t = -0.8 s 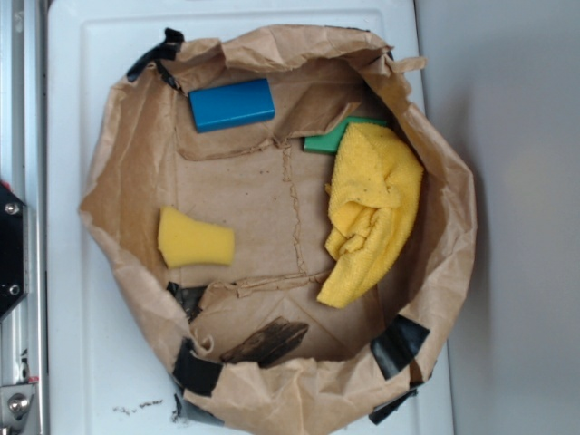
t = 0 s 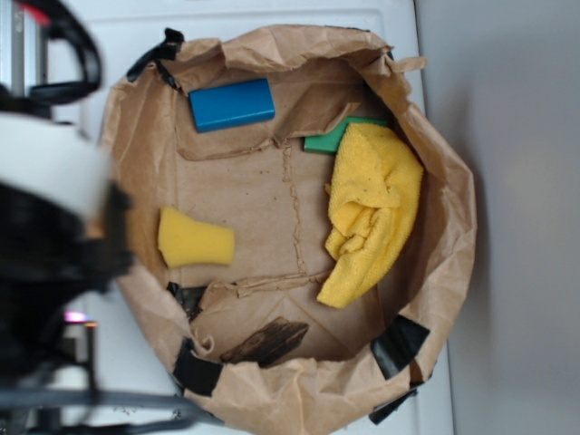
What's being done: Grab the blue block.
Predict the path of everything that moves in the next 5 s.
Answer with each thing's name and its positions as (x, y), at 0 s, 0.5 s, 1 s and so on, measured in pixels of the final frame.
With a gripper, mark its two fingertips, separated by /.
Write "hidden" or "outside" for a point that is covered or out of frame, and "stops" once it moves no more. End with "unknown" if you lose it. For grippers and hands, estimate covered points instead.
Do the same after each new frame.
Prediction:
robot gripper: (72, 331)/(72, 199) (134, 303)/(133, 178) (196, 276)/(193, 157) (247, 249)/(243, 137) (261, 224)/(252, 122) (270, 179)/(259, 81) (259, 148)/(246, 54) (255, 184)/(245, 90) (251, 221)/(244, 126) (248, 209)/(239, 114) (246, 165)/(231, 71)

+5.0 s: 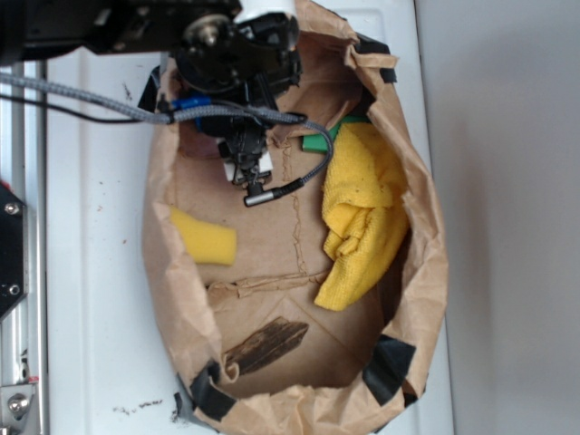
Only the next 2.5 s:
blue block: (232, 105) (233, 104) (234, 104) (231, 108) (223, 121) (217, 133)
robot gripper: (246, 165)/(231, 71) (246, 159)/(232, 66) (246, 153)/(233, 62) (244, 158)/(232, 69) (235, 160)/(223, 92) (226, 160)/(216, 111)

